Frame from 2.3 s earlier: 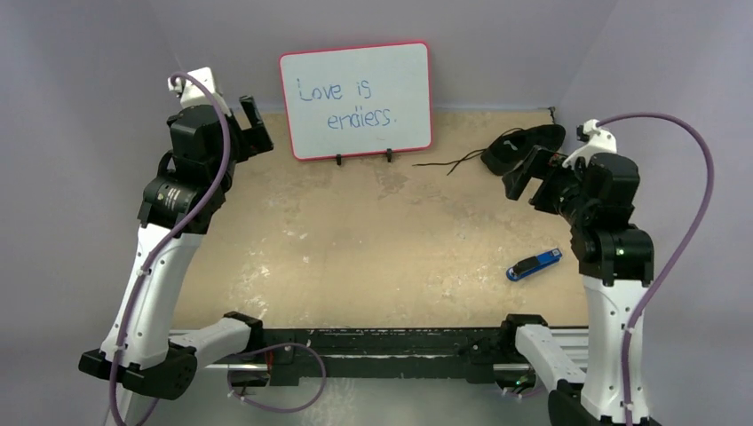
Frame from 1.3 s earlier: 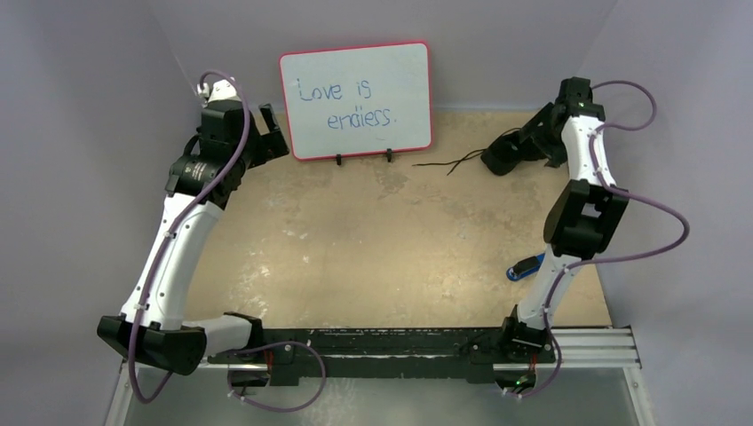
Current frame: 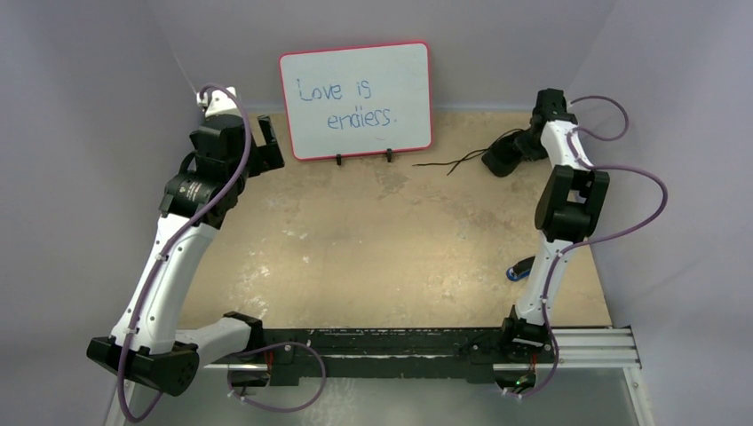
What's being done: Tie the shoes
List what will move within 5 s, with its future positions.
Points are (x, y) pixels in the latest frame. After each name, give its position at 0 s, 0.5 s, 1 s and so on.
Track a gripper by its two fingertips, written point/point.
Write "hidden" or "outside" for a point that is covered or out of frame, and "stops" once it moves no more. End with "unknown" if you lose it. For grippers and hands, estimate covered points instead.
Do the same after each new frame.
black lace-up shoe: (522, 149) (464, 148) (361, 194) (386, 223) (400, 240) stops
robot's left gripper: (231, 157)/(274, 148) (239, 142)/(281, 130) (211, 152)/(255, 132) (234, 184)/(274, 165) (295, 239)/(327, 223) (325, 256)/(356, 248) (316, 255)/(346, 249) (323, 250)/(330, 250) (324, 246)/(325, 246) stops
robot's right gripper: (520, 154)/(523, 157) (490, 156)/(490, 156) (369, 197)/(369, 197) (407, 222)/(407, 222) (412, 256)/(417, 256) (404, 236)/(430, 231) (402, 240)/(427, 233) (369, 255)/(389, 234) (344, 276)/(346, 258) (341, 281)/(342, 264) (343, 257)/(343, 257)

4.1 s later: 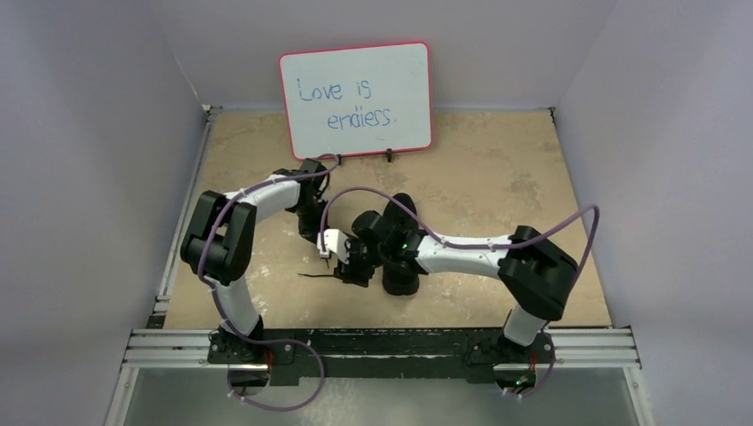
robot's left gripper: (324, 246)/(325, 245) (324, 246)/(325, 246) (320, 244)/(321, 244) (318, 242)/(319, 242) (304, 231)/(329, 225) (356, 215)/(379, 217) (378, 225)/(386, 232) (398, 230)/(401, 234) (399, 229)/(399, 230) (412, 227)/(412, 227) (399, 218)/(403, 220)
robot's right gripper: (344, 279)/(345, 260) (340, 276)/(340, 265) (342, 243)/(342, 243) (393, 190)/(393, 190) (431, 190)/(431, 190) (445, 201)/(445, 201) (447, 195)/(447, 195) (447, 190)/(447, 190) (441, 190)/(441, 190) (443, 171)/(443, 171) (440, 170)/(440, 170)

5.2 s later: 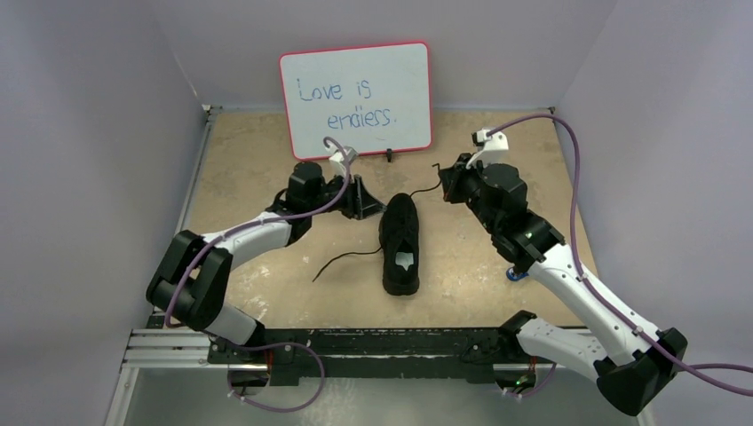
robot's left gripper: (378, 204)/(386, 207) (393, 227)/(402, 237) (400, 223)/(408, 233) (404, 230)/(404, 231) (404, 229)/(405, 229) (404, 229)/(405, 230) (405, 229)/(405, 229) (404, 227)/(405, 228) (394, 222)/(397, 224) (378, 215)/(389, 230) (399, 219)/(404, 233)
robot's right gripper: (441, 169)/(441, 169) (440, 169)/(440, 169) (438, 168)/(438, 168) (435, 160)/(435, 160) (422, 189)/(445, 186) (410, 224)/(422, 200) (404, 235)/(406, 207) (399, 234)/(398, 224) (398, 234)/(398, 234) stops

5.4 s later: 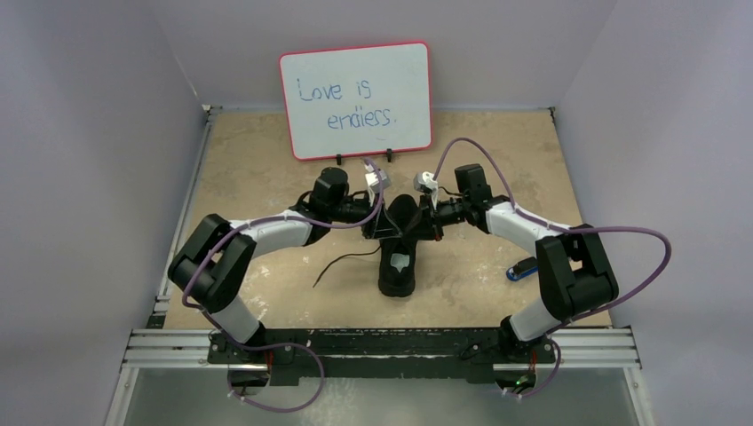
robot's right gripper: (400, 237)/(400, 237) (405, 236)/(406, 224) (405, 254)/(412, 238) (403, 253)/(410, 236) (400, 243)/(404, 234) (403, 247)/(407, 236) (400, 248)/(404, 238) (400, 246)/(405, 234) (399, 245)/(403, 237) stops

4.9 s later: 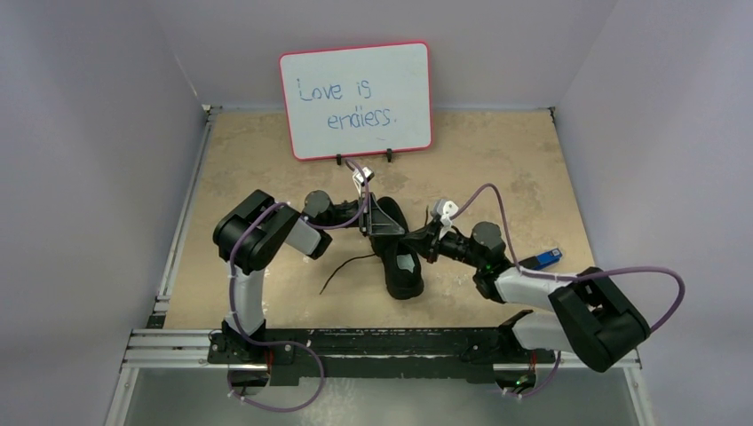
robot's left gripper: (405, 231)/(405, 230) (405, 232)/(404, 232) (405, 232)/(405, 232) (404, 232)/(404, 232) (395, 219)/(398, 220) (383, 243)/(391, 253) (394, 241)/(403, 251) (405, 230)/(410, 235) (416, 235)/(417, 236) (413, 230)/(414, 230) (415, 224)/(415, 224)
robot's right gripper: (399, 237)/(399, 237) (405, 250)/(408, 242) (400, 250)/(405, 240) (402, 238)/(402, 238) (412, 245)/(412, 245) (411, 232)/(411, 232) (406, 228)/(406, 228) (404, 228)/(404, 228) (401, 215)/(409, 220) (433, 223)/(444, 216) (406, 243)/(410, 225)

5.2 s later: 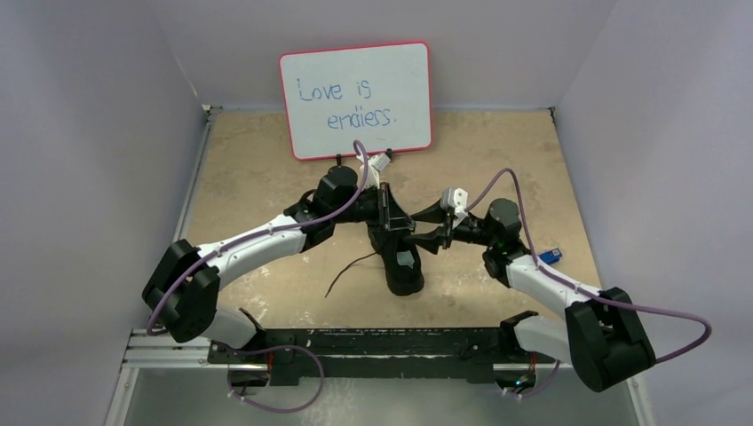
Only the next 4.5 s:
robot's left gripper: (414, 223)/(415, 223) (415, 218)/(416, 218) (415, 216)/(416, 216) (372, 226)/(390, 228) (356, 249)/(371, 262) (359, 264)/(360, 265) (330, 248)/(332, 248) (301, 257)/(302, 256) (293, 259)/(302, 256) (341, 223)/(355, 234)
robot's right gripper: (404, 236)/(407, 218) (402, 244)/(404, 229) (399, 239)/(399, 239) (418, 229)/(418, 229) (422, 232)/(422, 232) (435, 231)/(435, 231) (477, 243)/(477, 243) (484, 236)/(484, 236) (481, 219)/(481, 219) (474, 215)/(474, 215)

